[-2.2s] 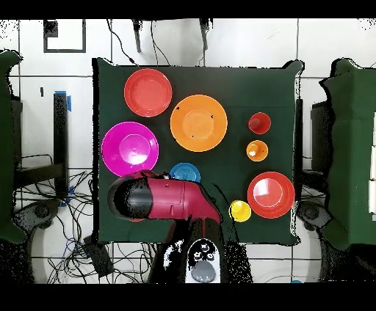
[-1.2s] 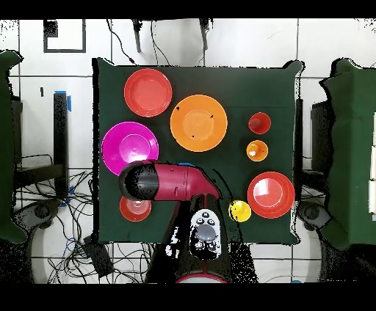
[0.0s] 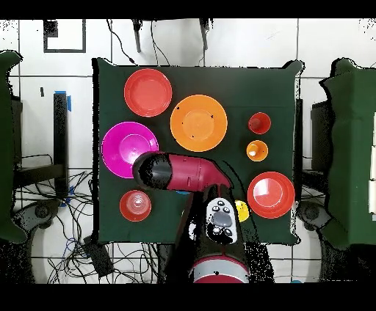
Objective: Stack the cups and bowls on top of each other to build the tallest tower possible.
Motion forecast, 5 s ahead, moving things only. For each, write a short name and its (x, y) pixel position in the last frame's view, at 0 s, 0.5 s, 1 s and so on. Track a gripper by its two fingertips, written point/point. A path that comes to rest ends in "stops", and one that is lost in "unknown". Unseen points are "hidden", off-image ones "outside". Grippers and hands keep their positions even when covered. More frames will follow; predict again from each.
gripper: (163, 160)/(175, 161) (175, 157)/(187, 158) (180, 155)/(192, 156) (177, 157)/(190, 158) (182, 155)/(195, 156) (192, 149)/(205, 150) (198, 144)/(211, 144) (204, 141)/(216, 141) (211, 133)/(224, 134) (216, 128)/(228, 129) (216, 129)/(228, 129)

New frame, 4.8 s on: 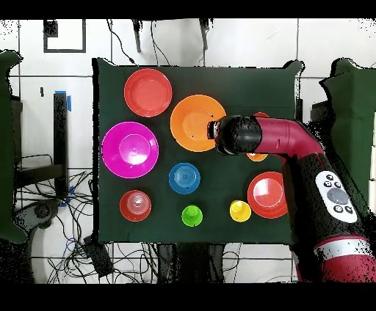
gripper: (216, 128)/(228, 128) (218, 135)/(230, 134) (229, 138)/(240, 138) (236, 137)/(248, 138) (241, 141)/(252, 141) (245, 150)/(257, 151) (242, 157)/(252, 157) (243, 159)/(243, 159) (243, 156)/(243, 156) (240, 153)/(240, 153) (221, 145)/(221, 145)

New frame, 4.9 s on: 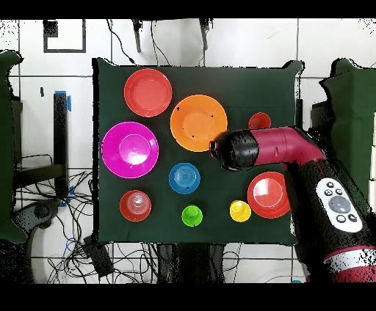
gripper: (228, 146)/(228, 146) (202, 145)/(202, 145) (189, 145)/(189, 145) (192, 151)/(192, 151) (192, 149)/(192, 149) (188, 144)/(188, 144) (188, 141)/(188, 141) (191, 134)/(191, 134) (191, 130)/(191, 130) (191, 134)/(191, 134) (193, 135)/(193, 135)

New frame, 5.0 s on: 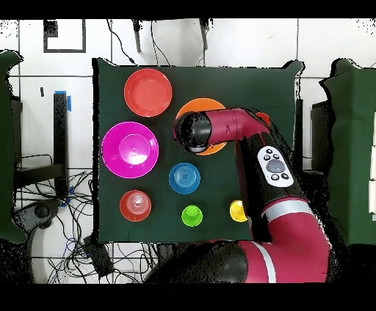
gripper: (193, 134)/(193, 134) (194, 132)/(194, 132) (194, 130)/(194, 130) (190, 130)/(199, 129) (189, 131)/(200, 129) (189, 130)/(200, 128) (191, 123)/(203, 122) (189, 127)/(201, 126) (183, 147)/(195, 145) (182, 166)/(194, 164) (184, 169)/(196, 167)

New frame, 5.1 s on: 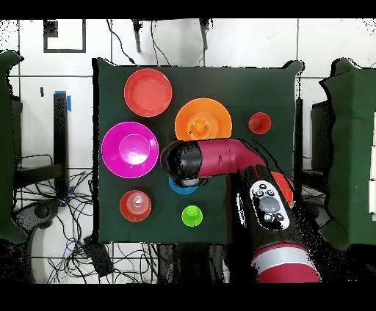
gripper: (184, 169)/(196, 167) (177, 171)/(189, 169) (173, 172)/(185, 170) (166, 180)/(178, 179) (161, 194)/(172, 192) (153, 198)/(165, 197) (146, 201)/(157, 200) (147, 207)/(158, 207) (147, 211)/(158, 210) (149, 214)/(160, 213) (148, 216)/(159, 215)

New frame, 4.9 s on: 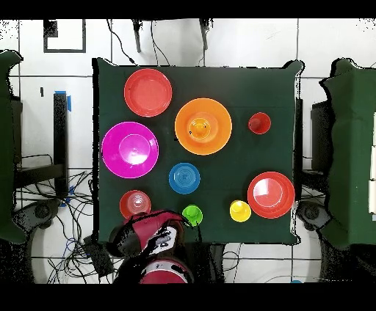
gripper: (149, 216)/(160, 215) (145, 218)/(156, 217) (146, 220)/(157, 220) (149, 222)/(160, 222) (148, 218)/(158, 218) (146, 214)/(157, 214) (144, 212)/(155, 213) (143, 211)/(154, 212) (140, 211)/(151, 212) stops

